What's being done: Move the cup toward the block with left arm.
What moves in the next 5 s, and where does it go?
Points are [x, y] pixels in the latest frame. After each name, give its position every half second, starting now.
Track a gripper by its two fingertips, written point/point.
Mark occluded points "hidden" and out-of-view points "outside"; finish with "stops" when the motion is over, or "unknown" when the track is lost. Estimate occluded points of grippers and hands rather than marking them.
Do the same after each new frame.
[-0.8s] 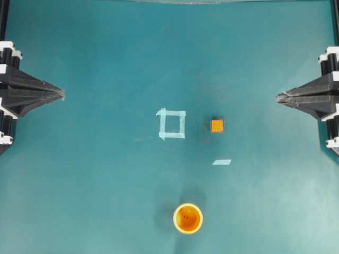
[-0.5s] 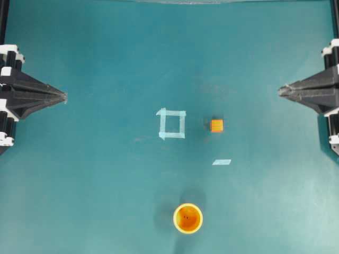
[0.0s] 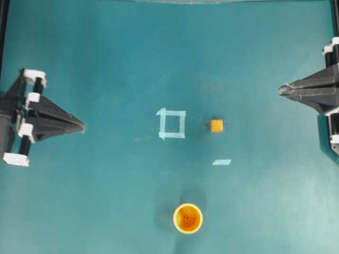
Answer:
orange cup: [188, 218] [188, 218] [188, 218] [188, 218] [188, 218] [188, 218] [189, 219] [190, 220] [194, 206] [207, 152] [217, 122]
robot's left gripper: [83, 122]/[81, 130] [120, 133]/[110, 174] [150, 167]/[136, 206] [163, 183]/[149, 220] [178, 193]/[166, 228] [189, 198]/[177, 233] [195, 205]/[183, 240] [203, 207]/[191, 242] [203, 195]/[194, 225] [215, 140]/[212, 170] [222, 110]/[223, 141]

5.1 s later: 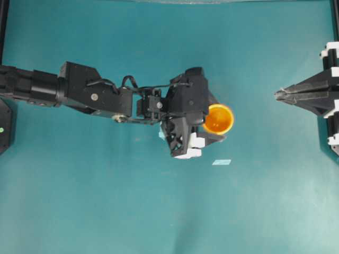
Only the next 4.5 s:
orange cup: [218, 119] [224, 110] [225, 104] [227, 106] stops
robot's left gripper: [224, 108]/[225, 139] [230, 99]/[232, 129] [230, 94]/[233, 124] [232, 95]/[235, 124] stops

